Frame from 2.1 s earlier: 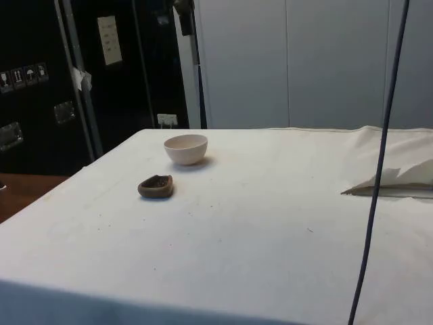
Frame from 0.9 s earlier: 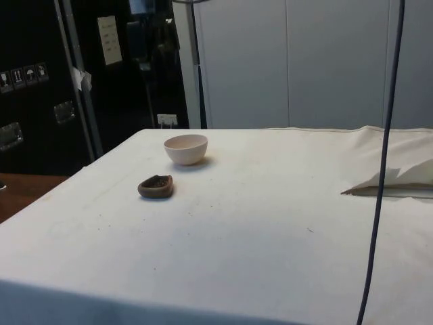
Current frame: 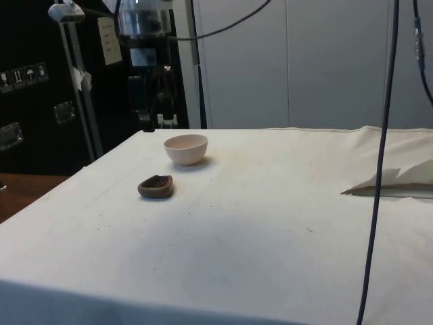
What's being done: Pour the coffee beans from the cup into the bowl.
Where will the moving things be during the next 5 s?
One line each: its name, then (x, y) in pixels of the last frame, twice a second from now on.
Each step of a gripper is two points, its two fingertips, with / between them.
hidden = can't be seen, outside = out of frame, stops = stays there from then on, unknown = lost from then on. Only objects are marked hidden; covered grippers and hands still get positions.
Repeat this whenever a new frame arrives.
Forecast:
black robot gripper: (148, 129)/(168, 116) (143, 151)/(162, 136) (133, 176)/(151, 158) (133, 187)/(150, 168) (137, 195)/(152, 175) (139, 197)/(155, 178) (142, 198)/(158, 179) (146, 199)/(161, 180) (149, 199)/(160, 183) (152, 195)/(159, 186) (151, 193)/(158, 184)

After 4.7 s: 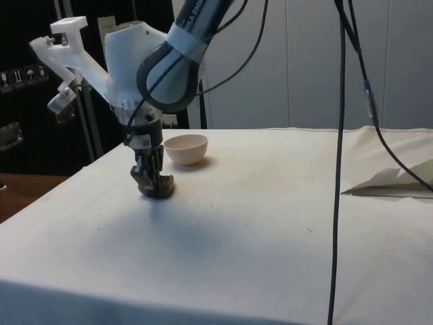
small brown cup: (156, 186) (156, 186) (153, 170) (150, 152) (154, 138) (160, 125) (165, 119) (170, 114) (171, 114) (173, 113) (174, 111)
black robot gripper: (152, 194)/(158, 184) (151, 193)/(158, 183) (148, 178)/(155, 169) (146, 160)/(153, 150) (150, 146)/(156, 137) (155, 133)/(162, 125) (161, 124)/(167, 117) (167, 117)/(172, 111) (168, 115)/(173, 110) (169, 113)/(175, 108) (170, 111)/(176, 106)

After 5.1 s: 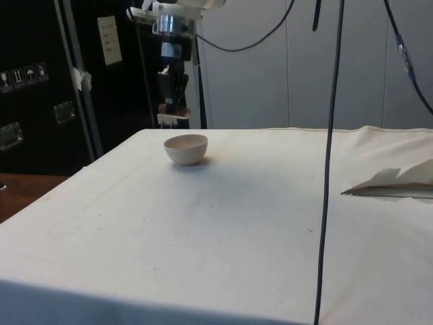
small brown cup: (175, 111) (175, 110) (175, 110) (175, 111) (175, 110) (174, 108) (173, 106) (174, 104) (175, 102) (176, 100) (176, 98)
black robot gripper: (170, 110)/(177, 106) (171, 107)/(178, 104) (171, 106)/(178, 105) (171, 105)/(178, 105) (170, 103)/(178, 105) (169, 99)/(178, 102) (168, 95)/(177, 100) (170, 92)/(179, 99) (172, 89)/(180, 97) (175, 83)/(182, 94) (175, 81)/(182, 93)

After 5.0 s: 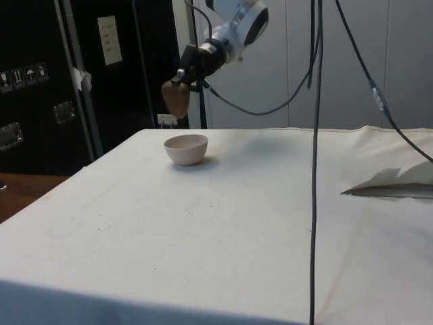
small brown cup: (176, 98) (174, 97) (173, 93) (174, 89) (174, 88) (174, 89) (175, 90) (176, 91) (178, 97) (181, 102) (183, 107)
black robot gripper: (175, 81)/(182, 93) (173, 79)/(180, 91) (171, 73)/(179, 87) (172, 69)/(180, 83) (173, 68)/(180, 82) (173, 69)/(180, 83) (174, 71)/(181, 84) (175, 73)/(182, 86) (178, 81)/(184, 92) (181, 88)/(186, 98) (184, 94)/(188, 103)

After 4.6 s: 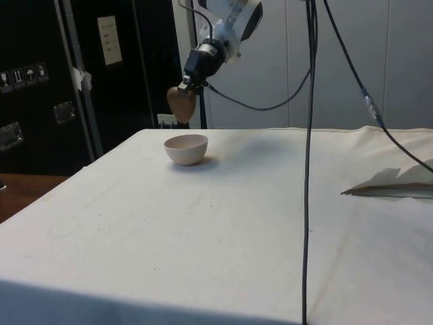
small brown cup: (181, 104) (184, 108) (186, 113) (187, 116) (186, 116) (186, 114) (188, 111) (193, 108) (197, 106) (200, 108) (203, 108)
black robot gripper: (182, 89)/(187, 99) (184, 96)/(188, 103) (187, 102)/(190, 108) (188, 107)/(190, 111) (188, 107)/(190, 110) (188, 105)/(189, 108) (191, 102)/(191, 105) (195, 99)/(195, 101) (200, 97)/(199, 100) (203, 101)/(202, 102) (206, 101)/(205, 102)

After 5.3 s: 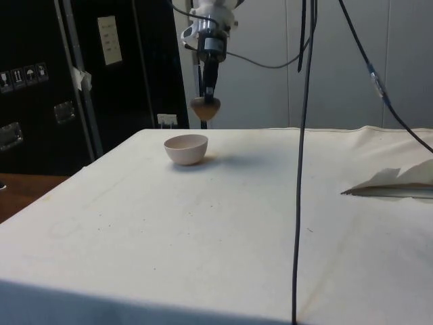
small brown cup: (206, 108) (209, 106) (211, 106) (214, 110) (219, 115) (225, 121) (232, 129) (238, 135) (243, 143) (244, 153) (244, 159)
black robot gripper: (208, 101)/(207, 102) (212, 99)/(210, 100) (215, 98)/(212, 99) (219, 103)/(215, 103) (223, 109)/(219, 108) (230, 117)/(226, 115) (237, 126)/(232, 123) (243, 134)/(237, 130) (248, 142)/(242, 137) (250, 153)/(243, 148) (251, 160)/(243, 155)

